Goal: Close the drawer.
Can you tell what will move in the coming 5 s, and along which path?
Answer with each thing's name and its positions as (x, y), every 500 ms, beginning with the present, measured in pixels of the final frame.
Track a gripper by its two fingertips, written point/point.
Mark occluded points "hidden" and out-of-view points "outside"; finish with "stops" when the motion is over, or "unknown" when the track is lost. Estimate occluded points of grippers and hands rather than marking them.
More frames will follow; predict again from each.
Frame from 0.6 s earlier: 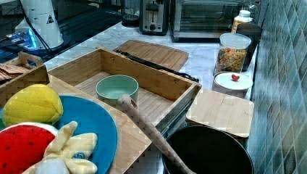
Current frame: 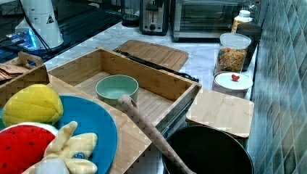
wooden drawer with black handle: (128, 88) (128, 88) (128, 88) (128, 88) (128, 88) (128, 88) (123, 91) (114, 97) (91, 114) (72, 127) (70, 129)
light green bowl: (117, 91) (117, 91) (117, 91) (117, 91) (117, 91) (117, 91) (113, 93) (108, 96) hidden hidden hidden
black robot gripper: outside outside outside (172, 48)/(175, 49) (169, 56)/(172, 57) (165, 64)/(169, 65) (160, 70)/(164, 71) (152, 77)/(156, 78) (133, 90)/(137, 92) (118, 102)/(122, 104) (116, 103)/(119, 105)

